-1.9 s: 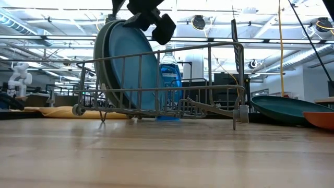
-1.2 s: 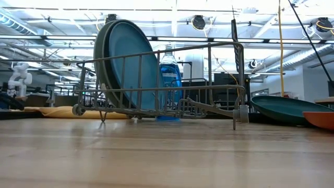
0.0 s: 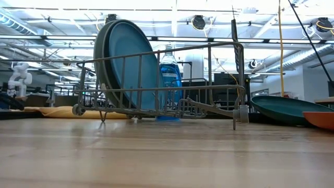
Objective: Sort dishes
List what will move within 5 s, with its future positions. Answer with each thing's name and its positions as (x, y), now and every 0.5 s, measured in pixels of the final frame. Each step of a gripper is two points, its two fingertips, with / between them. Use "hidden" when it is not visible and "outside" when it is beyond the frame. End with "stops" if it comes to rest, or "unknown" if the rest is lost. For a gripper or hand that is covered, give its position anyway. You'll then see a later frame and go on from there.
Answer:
orange plate: (332, 121) (332, 121) (332, 121) (332, 114) hidden hidden hidden (141, 1) (141, 51) (144, 63) (147, 71)
wire dish rack: (162, 84) (162, 84) (162, 84) (162, 84) (162, 84) (162, 84) (162, 84) (162, 84) (162, 84) (157, 84) (154, 84)
robot's right gripper: outside outside outside outside outside outside outside outside (121, 20)/(121, 20) (128, 39)/(128, 39) (128, 43)/(128, 43)

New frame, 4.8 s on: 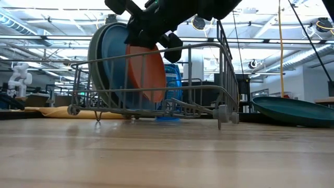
orange plate: (146, 69) (148, 74) (148, 77) (142, 68) (145, 75) (150, 70) (156, 59) (148, 55) (148, 61) (148, 66) (147, 69)
robot's right gripper: (127, 42)/(127, 42) (130, 48)/(133, 50) (122, 36)/(135, 45) (129, 23)/(143, 32) (132, 32)/(146, 39) (131, 40)/(142, 48) (134, 39)/(134, 39) (129, 30)/(129, 30) (120, 45)/(120, 45) (124, 51)/(124, 51) (123, 50)/(123, 50)

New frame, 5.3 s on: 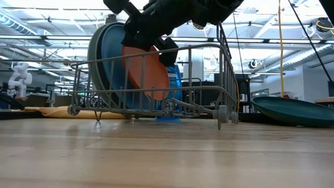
orange plate: (146, 68) (140, 63) (141, 52) (148, 57) (146, 56) (147, 66) (148, 75) (150, 78) (147, 80) (145, 80) (142, 80)
wire dish rack: (154, 84) (154, 84) (154, 84) (153, 84) (153, 84) (152, 85) (150, 85) (149, 85) (149, 85) (147, 85) (144, 85)
large blue plate: (130, 68) (130, 68) (130, 68) (129, 68) (129, 68) (129, 68) (128, 68) (127, 68) (127, 68) (125, 69) (122, 70)
robot's right gripper: (122, 49)/(122, 49) (117, 31)/(117, 31) (127, 11)/(127, 11) (142, 21)/(142, 21) (150, 18)/(150, 18) (148, 28)/(148, 28) (150, 41)/(150, 41) (146, 41)/(147, 46) (139, 28)/(143, 47) outside/(134, 20) outside

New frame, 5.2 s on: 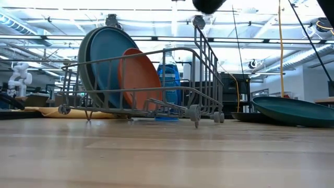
dark teal plate: (296, 112) (296, 112) (296, 112) (296, 112) (296, 112) (296, 112) (288, 101) (258, 40) (211, 1) (150, 4) (146, 24)
robot's right gripper: outside outside outside (283, 78)/(295, 71) (278, 112)/(288, 101) (277, 127)/(282, 121) (269, 114)/(270, 114) (230, 9)/(230, 9) outside outside outside

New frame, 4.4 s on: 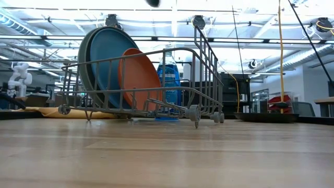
dark teal plate: (150, 1) (147, 20) (144, 39) (142, 59) (146, 76) (147, 80) stops
robot's right gripper: outside outside outside (127, 34)/(127, 34) (131, 46)/(131, 46) (125, 43)/(134, 50) (120, 31)/(136, 41) outside outside outside outside

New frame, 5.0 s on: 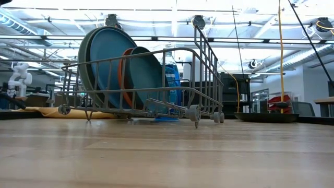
black plate: (266, 118) (266, 118) (266, 118) (266, 118) (266, 118) (266, 118) (269, 116) (262, 102) (228, 62) (187, 13) (166, 17)
robot's right gripper: outside outside outside (244, 41)/(252, 40) (263, 101)/(270, 99) (256, 113)/(263, 109) (263, 129)/(268, 124) (251, 119)/(251, 119) (218, 35)/(218, 35) outside outside

